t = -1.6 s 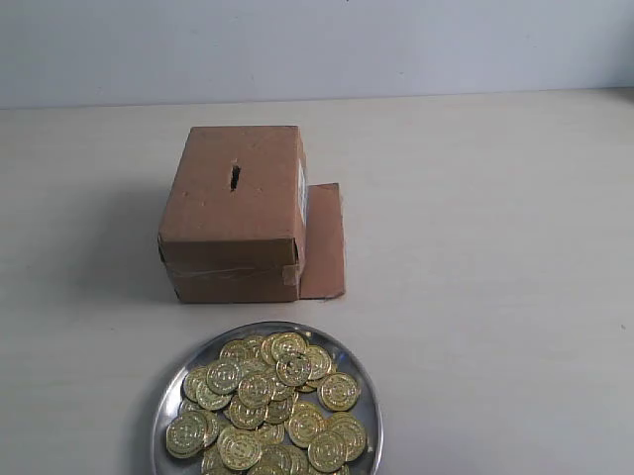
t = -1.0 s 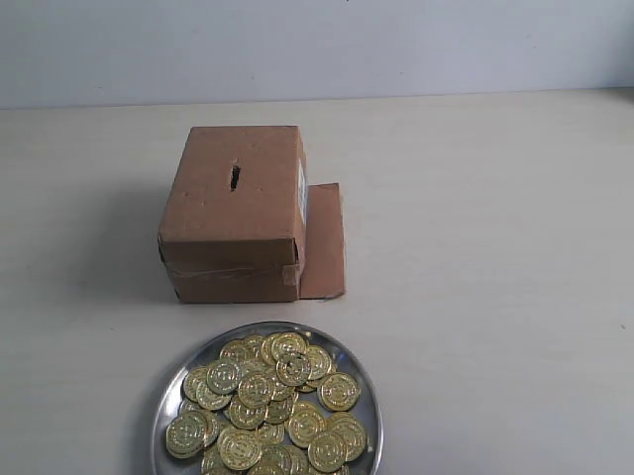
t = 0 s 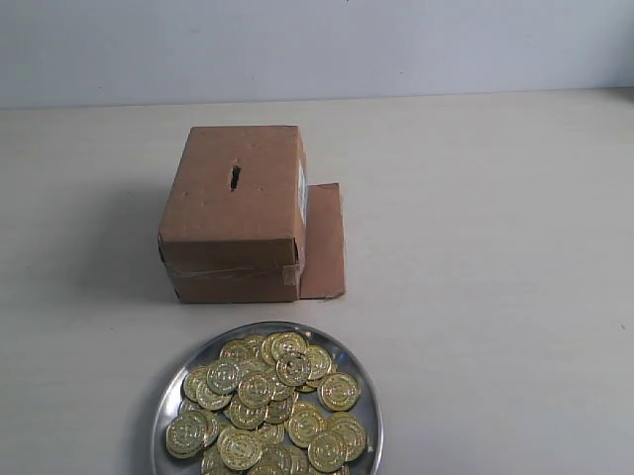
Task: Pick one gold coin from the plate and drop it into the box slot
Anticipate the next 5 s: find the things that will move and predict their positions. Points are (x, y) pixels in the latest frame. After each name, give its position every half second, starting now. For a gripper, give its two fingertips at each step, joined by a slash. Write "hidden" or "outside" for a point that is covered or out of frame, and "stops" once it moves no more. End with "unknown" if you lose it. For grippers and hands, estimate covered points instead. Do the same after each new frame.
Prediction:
right gripper: outside outside outside outside outside outside outside (447, 114)/(439, 87) (411, 181)/(402, 155) (357, 269)/(348, 240) (303, 357)/(295, 324)

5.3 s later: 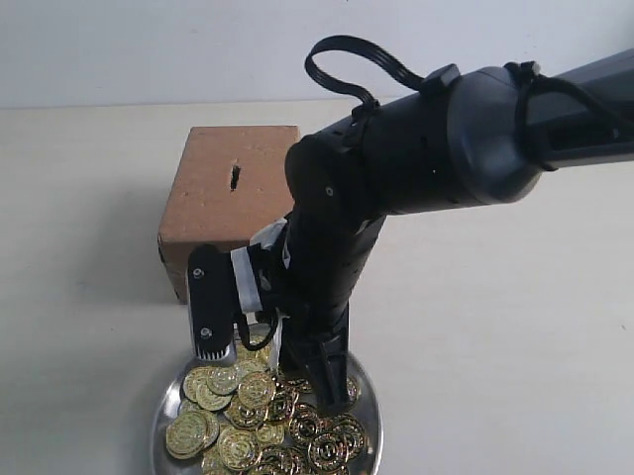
metal plate of coins: (267, 427) (267, 427) (267, 427) (268, 428) (270, 430) (275, 433) (281, 435) stops
right gripper: (293, 376)/(285, 342) (296, 385)/(288, 351) (296, 386)/(288, 351) (296, 385)/(288, 352) (294, 379)/(288, 354) (292, 378)/(288, 359) (290, 377)/(287, 363) (290, 370)/(288, 360) (285, 379)/(283, 370) (274, 416)/(272, 406) (258, 421)/(256, 411)

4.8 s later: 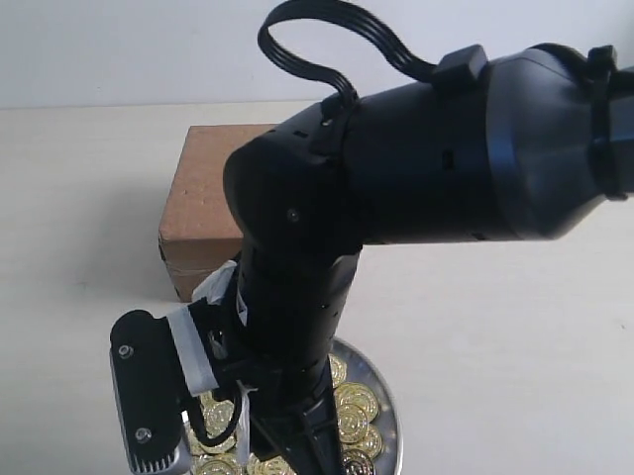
gold coin: hidden hidden hidden (186, 320) (183, 314) (181, 311) (182, 307) (184, 303) (186, 300) (193, 280) (210, 230)
left gripper: outside outside outside (92, 343)/(92, 362) (141, 317)/(145, 335) (175, 310)/(179, 325) (181, 298)/(183, 306) (182, 295)/(183, 302) (181, 294)/(183, 302) (188, 274)/(191, 281) (205, 224)/(210, 228)
right gripper: (267, 437)/(266, 427) (244, 396)/(242, 387) (221, 355)/(219, 346) (202, 321)/(200, 312) (199, 315)/(198, 306) (197, 312)/(195, 303) (199, 308)/(197, 299) (201, 308)/(198, 294) (227, 310)/(223, 287) (286, 281)/(279, 251) (372, 206)/(358, 173)

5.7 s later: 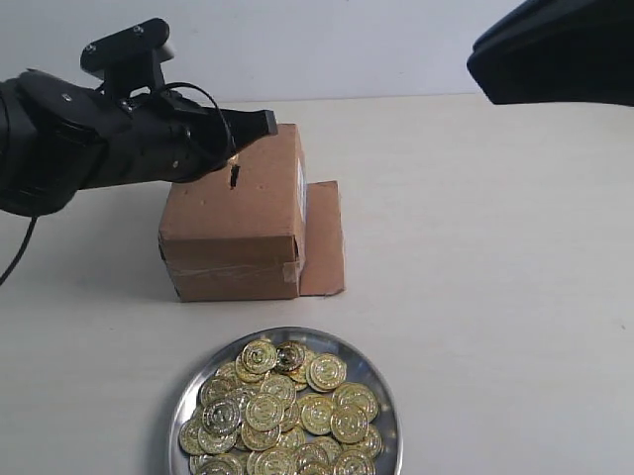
slotted cardboard box: (246, 214) (246, 214) (246, 214) (245, 214) (243, 214) (240, 214) (231, 213) stops
left gripper: (229, 154)/(236, 154) (230, 159)/(236, 159) (230, 163)/(237, 163) (230, 167)/(237, 167) (228, 170)/(235, 170) (225, 173)/(233, 173) (214, 175)/(228, 175) (208, 154)/(232, 154) outside outside outside
right gripper: (492, 102)/(469, 64) (501, 114)/(476, 76) (510, 125)/(484, 88) (517, 135)/(490, 97) (517, 135)/(490, 97) (517, 135)/(490, 97) (517, 135)/(490, 97) (517, 135)/(490, 97) (519, 103)/(493, 67) (518, 102)/(493, 66) outside

